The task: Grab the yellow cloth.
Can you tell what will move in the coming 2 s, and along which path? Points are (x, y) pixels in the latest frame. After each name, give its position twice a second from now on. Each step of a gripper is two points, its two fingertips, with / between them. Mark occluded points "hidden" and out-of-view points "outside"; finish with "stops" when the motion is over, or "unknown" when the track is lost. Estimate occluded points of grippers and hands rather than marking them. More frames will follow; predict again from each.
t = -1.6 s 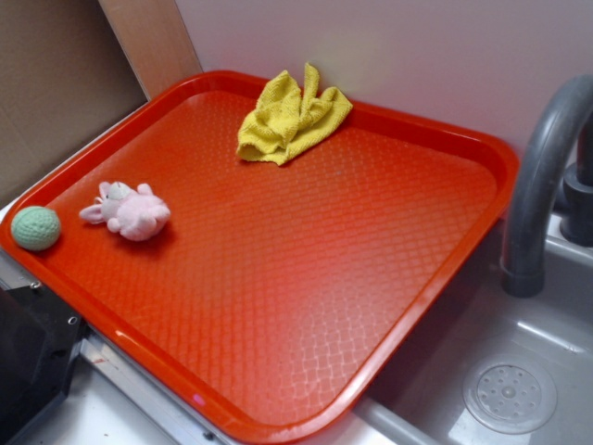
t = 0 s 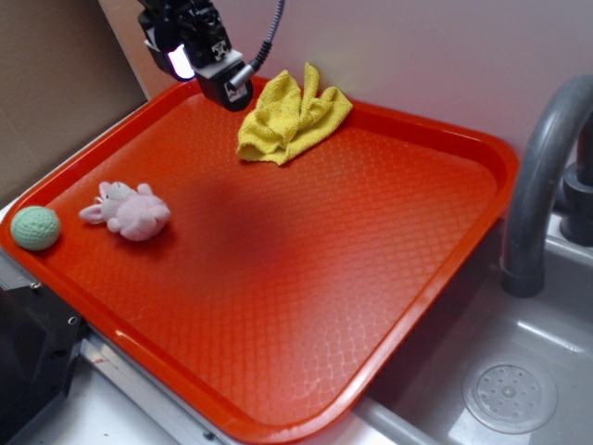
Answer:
yellow cloth: (290, 120) (287, 119) (283, 119) (240, 86) (198, 54)
robot's right gripper: (197, 71)/(237, 92) (263, 103)/(304, 124) (289, 119)/(316, 133) (245, 87)/(261, 92) (197, 21)/(211, 27)

